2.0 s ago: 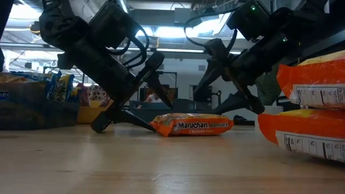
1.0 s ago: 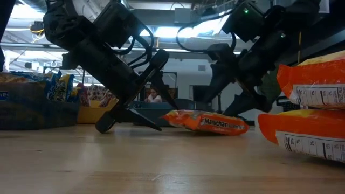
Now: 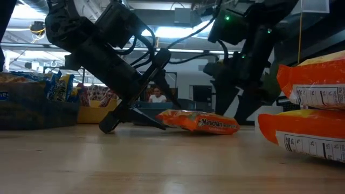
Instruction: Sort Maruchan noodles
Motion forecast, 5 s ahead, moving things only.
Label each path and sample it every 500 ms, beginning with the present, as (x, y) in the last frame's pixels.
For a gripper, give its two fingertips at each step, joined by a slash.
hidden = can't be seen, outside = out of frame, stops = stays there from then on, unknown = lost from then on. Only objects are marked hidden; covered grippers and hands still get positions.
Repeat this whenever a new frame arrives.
orange Maruchan ramen packet: (198, 122) (194, 122) (196, 120) (200, 106) (203, 78) (205, 49) (188, 58) (167, 76) (145, 93) (139, 96) (135, 98)
robot's left gripper: (157, 139)/(173, 121) (158, 137)/(174, 120) (161, 133)/(172, 120) (178, 115)/(184, 106) (198, 60)/(198, 52) (191, 49)/(191, 42) (178, 41)/(180, 35) (148, 61)/(152, 58) (139, 83)/(143, 80) (133, 88)/(137, 86) (130, 89)/(134, 87)
robot's right gripper: (221, 125)/(238, 130) (213, 124)/(231, 132) (213, 119)/(231, 128) (231, 80)/(247, 92) (254, 76)/(270, 83) (259, 64)/(274, 72) (258, 60)/(273, 68) (258, 61)/(272, 69) (257, 66)/(272, 73) (256, 66)/(271, 73) (224, 72)/(236, 81)

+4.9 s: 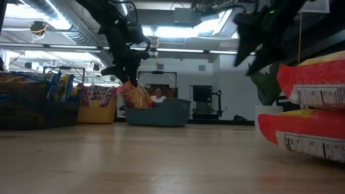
orange Maruchan ramen packet: (136, 98) (134, 98) (132, 101) (132, 104) stops
orange Maruchan ramen packet: hidden hidden hidden hidden hidden hidden hidden hidden (285, 96) (184, 103) (142, 109)
orange Maruchan ramen packet: (318, 82) (318, 82) (318, 82) (318, 82) (318, 82) (318, 82) (318, 82) (309, 85) (248, 101) (220, 107) (216, 108)
orange Maruchan ramen packet: (312, 135) (312, 135) (312, 135) (312, 135) (312, 135) (312, 135) (312, 135) (303, 135) (247, 128) (223, 125) (220, 124)
robot's left gripper: (131, 88)/(135, 87) (129, 89)/(132, 88) (128, 89)/(134, 87) (131, 81)/(137, 80) (150, 46)/(155, 40) (166, 22)/(168, 10) (167, 23)/(169, 12) (166, 24)/(169, 13) (166, 24)/(169, 12) (142, 36)/(145, 27) (116, 41)/(122, 34)
robot's right gripper: (235, 68)/(247, 77) (202, 89)/(214, 97) (198, 90)/(210, 98) (190, 95)/(202, 102) (268, 77)/(270, 84) outside outside outside outside/(325, 136) (195, 135)/(203, 127) (172, 128)/(183, 124)

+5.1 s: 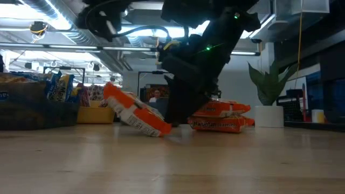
orange Maruchan ramen packet: (136, 110) (135, 109) (124, 112) (109, 122) (114, 123) (115, 122) (123, 114) (125, 118) (132, 121) (146, 116) (158, 108)
robot's left gripper: (112, 42)/(119, 33) (103, 83)/(116, 70) (94, 92)/(108, 79) (98, 119)/(114, 107) (107, 96)/(120, 81) (93, 107)/(107, 95) (92, 107)/(107, 94) (95, 113)/(109, 101) (114, 126)/(127, 112) (125, 110)/(130, 103) (134, 98)/(134, 98)
robot's right gripper: (167, 126)/(179, 123) (163, 129)/(175, 128) (156, 134)/(169, 133) (157, 135)/(169, 134) (160, 87)/(168, 94) (139, 112)/(150, 115) (151, 123)/(162, 125) (155, 132)/(167, 133) (158, 134)/(168, 134) (171, 93)/(178, 102) (191, 41)/(197, 54)

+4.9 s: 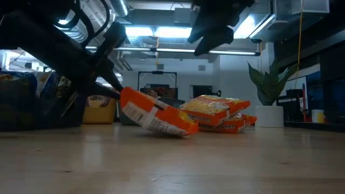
orange Maruchan ramen packet: hidden (132, 104) (132, 104) (132, 104) (132, 104) (132, 104) (131, 104) (131, 104) (131, 104) (134, 101) (144, 93)
orange Maruchan ramen packet: (158, 113) (157, 89) (182, 48) (172, 63) (161, 82) (146, 96) (144, 103) (143, 106) (143, 106) (148, 104) (157, 99)
teal plastic basket: (151, 113) (151, 113) (151, 113) (151, 113) (151, 113) (151, 113) (151, 113) (151, 113) (151, 113) (151, 110) (155, 104)
robot's left gripper: (132, 101)/(132, 101) (152, 66)/(152, 66) (173, 37)/(173, 37) (169, 47)/(169, 47) (155, 75)/(155, 75) (148, 82)/(148, 82) (146, 88)/(147, 88) (154, 78)/(157, 72) (150, 32)/(151, 27) (137, 37)/(139, 33) (126, 54)/(128, 52)
robot's right gripper: (189, 44)/(195, 56) (195, 20)/(203, 36) (227, 17)/(234, 27) (231, 25)/(237, 33) (229, 38)/(236, 46) (219, 43)/(226, 52) (206, 56)/(213, 64) (200, 59)/(204, 63) (171, 84)/(172, 84) (167, 109)/(168, 109) (169, 114)/(169, 113)

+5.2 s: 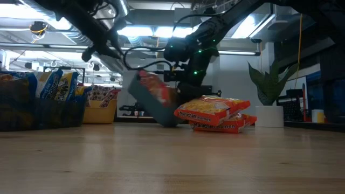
orange Maruchan ramen packet: (150, 88) (144, 103) (139, 114) (137, 114) (135, 114) (135, 114) hidden hidden (137, 114) stops
orange Maruchan ramen packet: (162, 97) (155, 103) (149, 107) (147, 107) (144, 108) (143, 108) (144, 109) (145, 109) (148, 108) stops
teal plastic basket: (157, 100) (153, 108) (150, 113) (148, 113) (146, 113) (145, 113) (145, 113) (146, 113) stops
robot's left gripper: (123, 57)/(125, 55) (131, 73)/(133, 71) (132, 77)/(134, 75) (129, 83)/(132, 81) (126, 91)/(129, 89) (133, 62)/(134, 60) (124, 40)/(125, 39) (124, 41)/(125, 39) (124, 41)/(125, 39) (124, 41)/(125, 40) (123, 57)/(125, 54)
robot's right gripper: (179, 119)/(179, 119) (176, 115)/(176, 115) (161, 91)/(161, 91) (168, 106)/(168, 106) (147, 102)/(147, 102) (133, 76)/(133, 76) (122, 98)/(129, 98) (120, 111)/(126, 109) (128, 109)/(128, 109) (130, 93)/(131, 93) (160, 72)/(164, 75)

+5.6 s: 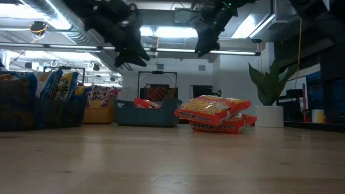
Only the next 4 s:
orange Maruchan ramen packet: (137, 114) (137, 114) hidden hidden hidden hidden hidden hidden (128, 103)
orange Maruchan ramen packet: (149, 108) (149, 108) (149, 108) (149, 108) (151, 106) (154, 103) (152, 103) (146, 104) (140, 105)
robot's left gripper: (146, 64)/(149, 59) (131, 89)/(131, 87) (128, 100)/(124, 99) (124, 106)/(124, 105) (122, 116)/(124, 116) (123, 117)/(124, 117) (129, 108)/(129, 108) (130, 89)/(130, 89) (126, 91)/(126, 91)

